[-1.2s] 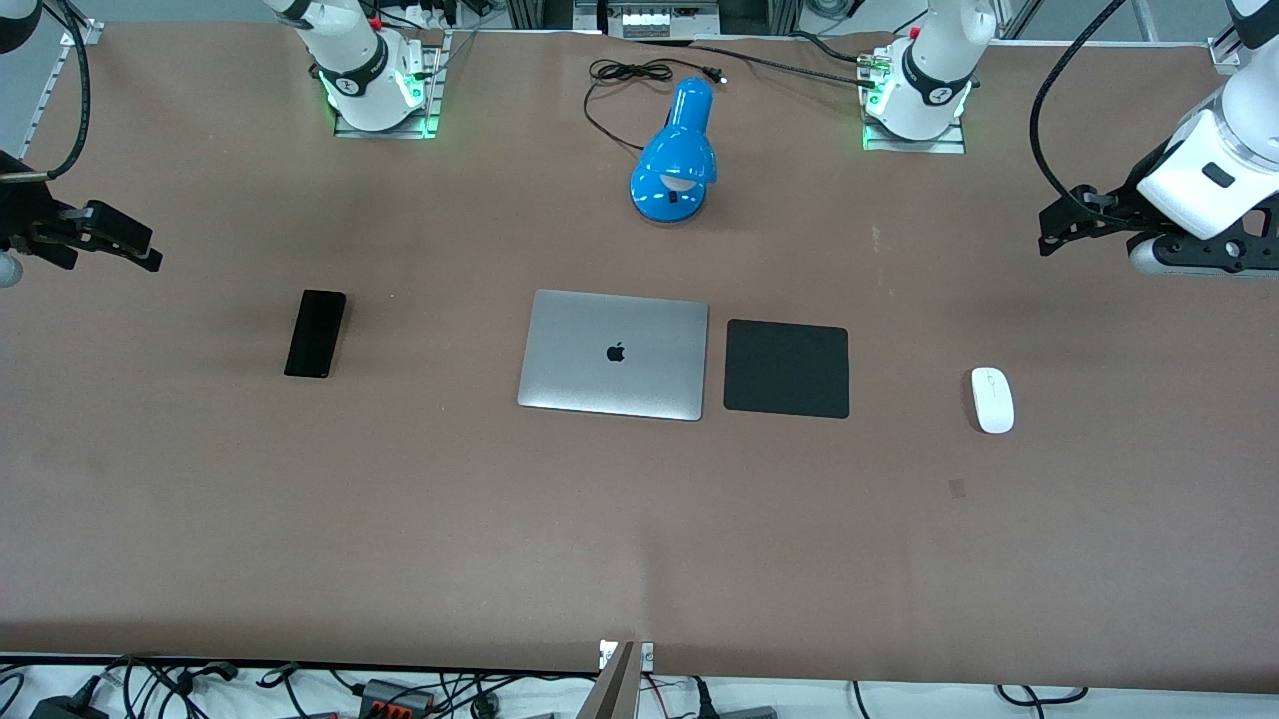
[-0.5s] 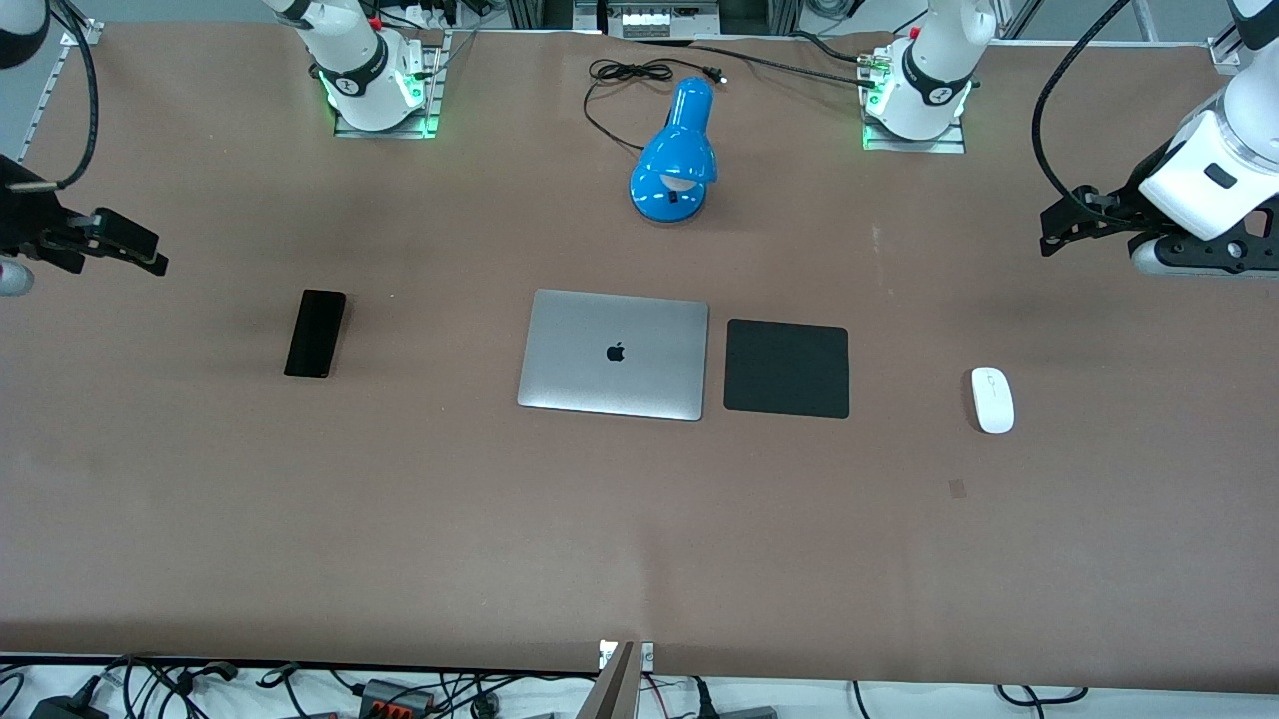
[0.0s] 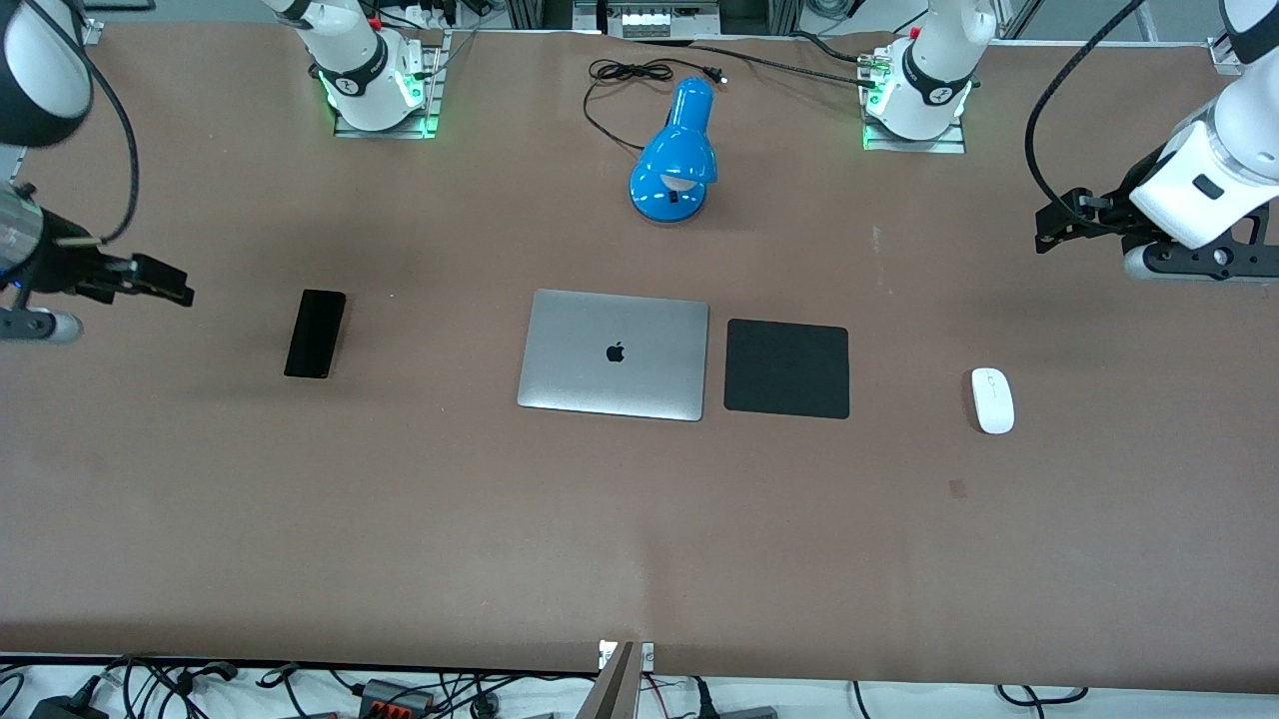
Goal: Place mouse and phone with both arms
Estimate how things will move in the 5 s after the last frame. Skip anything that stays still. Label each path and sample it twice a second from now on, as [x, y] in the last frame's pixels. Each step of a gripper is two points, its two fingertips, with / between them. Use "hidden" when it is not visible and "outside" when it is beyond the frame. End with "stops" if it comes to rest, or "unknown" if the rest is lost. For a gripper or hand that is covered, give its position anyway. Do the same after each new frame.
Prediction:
white computer mouse: [991, 399] [991, 399] [991, 399] [991, 399] [991, 399] [990, 399] [988, 399] [986, 399] [889, 389] [787, 365] [783, 362]
robot's left gripper: [1040, 246]/[1120, 249] [1031, 299]/[1104, 298] [1012, 380]/[1077, 378] [986, 400]/[1042, 398] [966, 410]/[1018, 409] [971, 409]/[1022, 406] [977, 406]/[1010, 404] [974, 407]/[1008, 407] [874, 394]/[911, 398] [772, 371]/[807, 374] [765, 365]/[798, 366]
robot's right gripper: [115, 298]/[187, 300] [171, 342]/[235, 344] [241, 338]/[296, 340] [265, 330]/[315, 332] [275, 323]/[323, 328] [278, 322]/[326, 328] [285, 325]/[332, 331] [290, 329]/[337, 335] [294, 330]/[341, 336] [299, 330]/[337, 333] [304, 339]/[344, 340]

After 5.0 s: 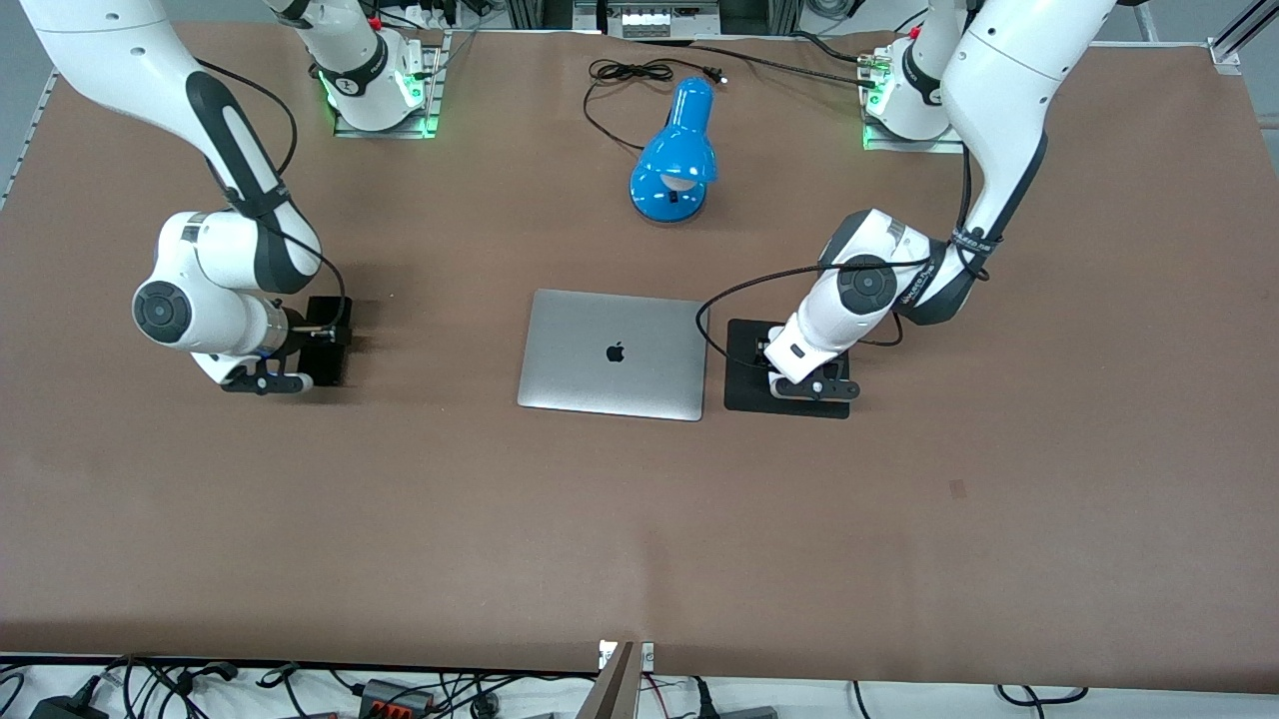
black smartphone: [326, 342] [407, 348] [465, 333] [484, 330] stops
robot's left gripper: [766, 365]/[798, 367] [764, 365]/[801, 367] [767, 378]/[818, 379] [860, 388]/[924, 385] [947, 365]/[1021, 365] [1030, 290]/[1113, 288] [1013, 289]/[1094, 290] [1035, 302]/[1107, 300] [1103, 299]/[1183, 305] [1090, 253]/[1172, 259] [1078, 249]/[1161, 257]
robot's right gripper: [304, 339]/[344, 340] [386, 346]/[427, 347] [453, 321]/[493, 325] [466, 325]/[505, 332] [440, 330]/[492, 340] [268, 334]/[337, 339] [114, 321]/[193, 327] [28, 333]/[116, 335] [73, 288]/[154, 290] [83, 257]/[163, 258] [83, 251]/[163, 252]

